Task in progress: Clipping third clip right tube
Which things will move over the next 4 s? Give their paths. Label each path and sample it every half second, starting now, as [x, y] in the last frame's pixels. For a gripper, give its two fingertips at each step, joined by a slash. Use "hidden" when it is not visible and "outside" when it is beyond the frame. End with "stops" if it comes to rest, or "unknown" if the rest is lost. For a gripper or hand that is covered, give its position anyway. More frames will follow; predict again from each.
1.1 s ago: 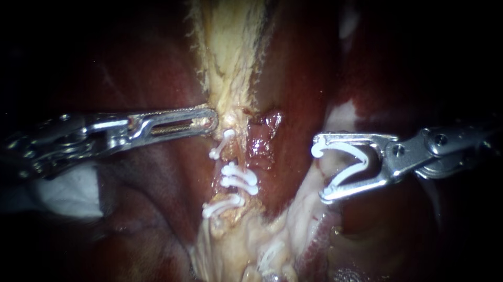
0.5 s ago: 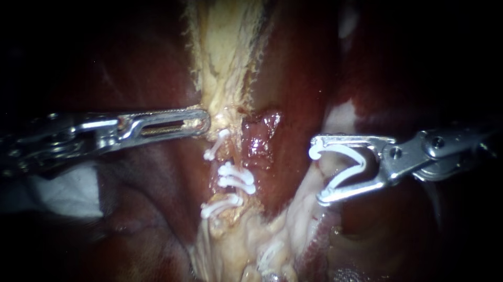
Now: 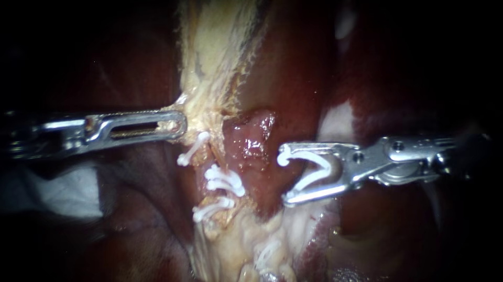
white surgical clip: [305, 171] [266, 165] [244, 164] [229, 166] [221, 175] [214, 179] [206, 179] [202, 168] [198, 153]
left gripper: [187, 125]/[184, 118] [178, 124]/[175, 117] [178, 126]/[175, 119] [178, 129]/[175, 122] [177, 127]/[174, 120] [174, 119]/[171, 112] stops
right gripper: [281, 149]/[284, 203] [246, 143]/[246, 192] [226, 142]/[224, 189] [213, 145]/[208, 192] [205, 154]/[202, 200] [197, 158]/[194, 204] [188, 160]/[185, 204] [182, 150]/[179, 190] [176, 139]/[173, 173]

